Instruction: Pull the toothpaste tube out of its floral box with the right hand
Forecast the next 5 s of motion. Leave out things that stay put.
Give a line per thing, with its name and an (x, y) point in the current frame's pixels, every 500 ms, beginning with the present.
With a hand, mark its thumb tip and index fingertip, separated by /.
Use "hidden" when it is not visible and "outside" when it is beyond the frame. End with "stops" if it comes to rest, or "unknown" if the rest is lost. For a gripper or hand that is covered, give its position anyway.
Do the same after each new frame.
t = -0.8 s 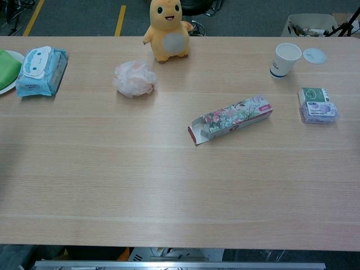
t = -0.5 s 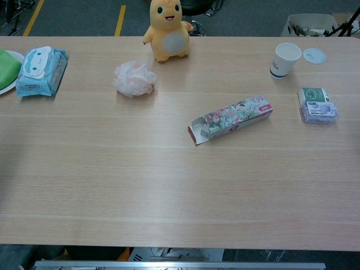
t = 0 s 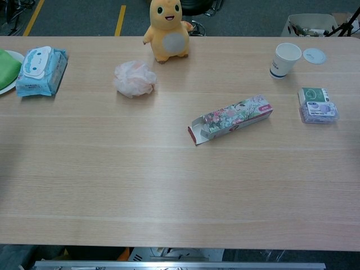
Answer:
floral toothpaste box: (233, 118) (233, 118) (233, 118) (233, 118) (233, 118) (233, 118) (233, 118) (236, 121) (243, 119) (269, 103) (297, 98)
five-fingered robot hand: outside outside (315, 110)/(300, 71) (282, 113)/(262, 81) (265, 121)/(241, 94) (251, 124)/(228, 96) (245, 128)/(227, 103) (245, 132)/(233, 110) (251, 129)/(240, 107) (276, 114)/(264, 88) (306, 108)/(290, 81)

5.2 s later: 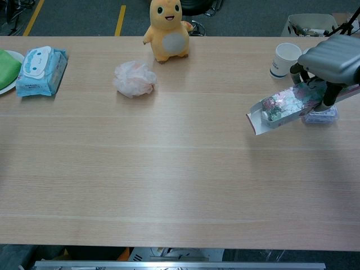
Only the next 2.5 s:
floral toothpaste box: (306, 101) (320, 105) (309, 109) (274, 116) (267, 118) (267, 118)
white toothpaste tube: hidden (251, 140) (245, 143) stops
five-fingered robot hand: (316, 109)/(298, 84) (338, 112)/(319, 88) (329, 113)/(307, 82) (298, 114)/(268, 64) (304, 104)/(283, 38) outside

